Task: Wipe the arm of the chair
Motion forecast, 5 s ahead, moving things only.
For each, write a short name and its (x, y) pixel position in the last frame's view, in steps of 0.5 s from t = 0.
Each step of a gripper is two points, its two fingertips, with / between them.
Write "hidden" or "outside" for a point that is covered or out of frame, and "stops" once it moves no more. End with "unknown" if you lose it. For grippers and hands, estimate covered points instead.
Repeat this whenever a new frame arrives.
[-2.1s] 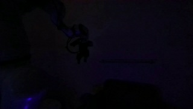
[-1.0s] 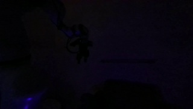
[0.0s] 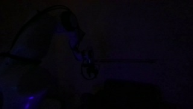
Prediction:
dark cloth: (88, 99) (88, 99) (88, 99) (88, 99) (88, 99) (88, 99) (88, 99) (93, 96) (96, 94) (94, 96) (91, 98)
gripper: (96, 78)/(90, 78) (96, 80)/(90, 79) (87, 90)/(82, 89) (91, 97)/(85, 97) (91, 100)/(86, 100) (89, 101)/(86, 101) (88, 100)/(87, 100) (91, 95)/(90, 94) (95, 89)/(94, 88) (93, 96)/(92, 96) (91, 97)/(90, 97)

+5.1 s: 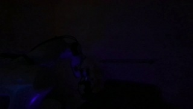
dark cloth: (90, 98) (90, 97) (91, 96) (92, 95) (94, 96) (92, 98) (88, 100) (84, 103) (85, 102) (91, 94) (92, 97)
gripper: (89, 98)/(88, 98) (76, 105)/(75, 104) (76, 106)/(75, 105) (92, 91)/(91, 91) (93, 97)/(92, 97) (93, 97)/(92, 97) (87, 100)/(85, 100) (77, 107)/(76, 106) (83, 99)/(82, 99) (90, 88)/(89, 88) (91, 98)/(90, 98)

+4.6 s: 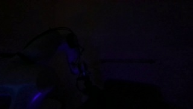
dark cloth: (92, 93) (92, 98) (86, 101) (75, 107) (84, 101) (93, 95) (90, 99) (83, 103) (80, 104) (80, 102) (82, 100)
gripper: (90, 91)/(90, 91) (91, 98)/(90, 98) (86, 100)/(85, 100) outside outside (92, 92)/(91, 92) (89, 98)/(88, 97) (83, 101)/(82, 101) (73, 107)/(72, 107) (67, 108)/(66, 108) (77, 97)/(76, 96)

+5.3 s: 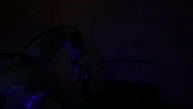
dark cloth: (88, 97) (88, 101) (86, 103) (80, 106) (76, 107) (79, 106) (91, 99) (95, 97) (95, 97) (91, 99) (86, 101)
gripper: (85, 94)/(84, 94) (87, 100)/(86, 99) (84, 103)/(83, 103) (79, 108)/(78, 107) outside (78, 108)/(76, 108) (91, 92)/(90, 92) (98, 87)/(97, 87) (97, 95)/(95, 95) (96, 98)/(95, 98) (89, 101)/(88, 100)

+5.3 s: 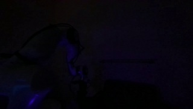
dark cloth: (84, 101) (88, 97) (91, 94) (92, 96) (89, 99) (84, 103) (83, 103) (85, 101) (93, 93) (92, 97) (86, 101)
gripper: (82, 102)/(81, 102) (78, 101)/(77, 101) (89, 90)/(88, 90) (89, 95)/(88, 95) (87, 100)/(86, 100) (80, 104)/(79, 104) outside (84, 100)/(83, 100) (92, 88)/(92, 88) (89, 94)/(88, 94) (86, 100)/(85, 99)

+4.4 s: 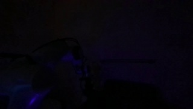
dark cloth: (93, 96) (87, 100) (82, 104) (76, 107) (79, 104) (86, 98) (89, 97) (88, 98) (88, 99) stops
gripper: (90, 93)/(89, 93) (86, 99)/(85, 99) (79, 107)/(78, 106) outside (73, 106)/(72, 106) (86, 93)/(85, 93) (87, 95)/(86, 94) (88, 99)/(86, 98) (88, 98)/(84, 97) (88, 96)/(83, 95) (91, 88)/(86, 86)

